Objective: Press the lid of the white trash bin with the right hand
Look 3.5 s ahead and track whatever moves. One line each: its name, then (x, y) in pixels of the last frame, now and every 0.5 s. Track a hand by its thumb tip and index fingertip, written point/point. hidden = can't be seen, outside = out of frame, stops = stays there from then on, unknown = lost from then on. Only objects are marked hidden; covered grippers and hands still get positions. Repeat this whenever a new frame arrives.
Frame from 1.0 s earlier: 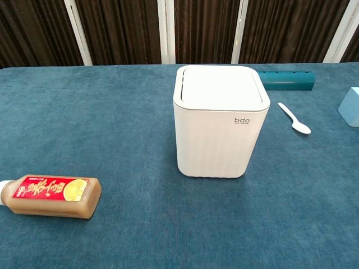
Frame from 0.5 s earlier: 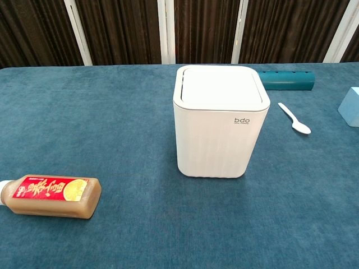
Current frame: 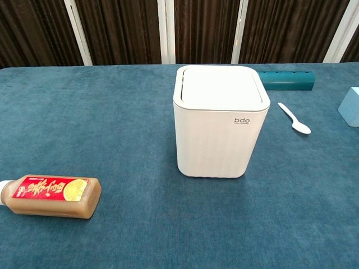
white trash bin with hinged lid: (219, 119) (219, 119) (219, 119) (219, 119) (219, 119) (218, 119) (219, 115) (219, 98)
right robot hand: outside outside (342, 61)/(293, 20) (303, 95)/(248, 63) (285, 105)/(236, 81) (283, 113)/(237, 96) (298, 101)/(256, 82) (357, 56)/(333, 32)

